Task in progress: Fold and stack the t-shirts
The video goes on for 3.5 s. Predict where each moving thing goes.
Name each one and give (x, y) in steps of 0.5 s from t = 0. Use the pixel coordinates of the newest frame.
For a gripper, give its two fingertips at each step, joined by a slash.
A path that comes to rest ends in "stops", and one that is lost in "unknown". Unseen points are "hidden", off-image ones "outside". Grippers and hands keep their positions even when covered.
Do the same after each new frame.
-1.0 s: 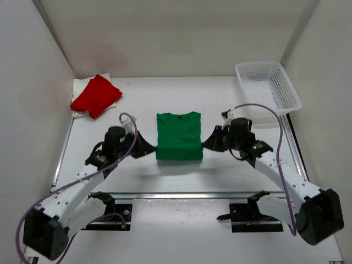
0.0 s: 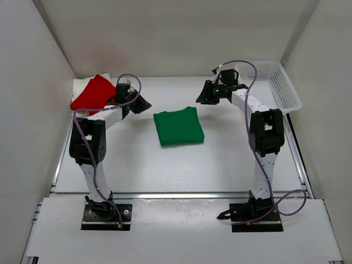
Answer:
green t-shirt: (179, 127) (178, 128) (178, 129) (179, 128) (180, 115) (148, 88) (112, 88) (102, 96)
robot's left gripper: (150, 107)/(151, 106) (172, 144)/(172, 143) (161, 140)/(168, 135) (153, 135)/(161, 129) (176, 122)/(176, 122) (145, 72)/(145, 72) (84, 117)/(85, 103) (108, 121)/(115, 109)
robot's right gripper: (196, 102)/(200, 103) (197, 138)/(197, 138) (197, 139)/(199, 139) (200, 143)/(204, 144) (204, 143)/(208, 144) (207, 145)/(211, 146) (201, 149)/(205, 150) (196, 159)/(209, 159)

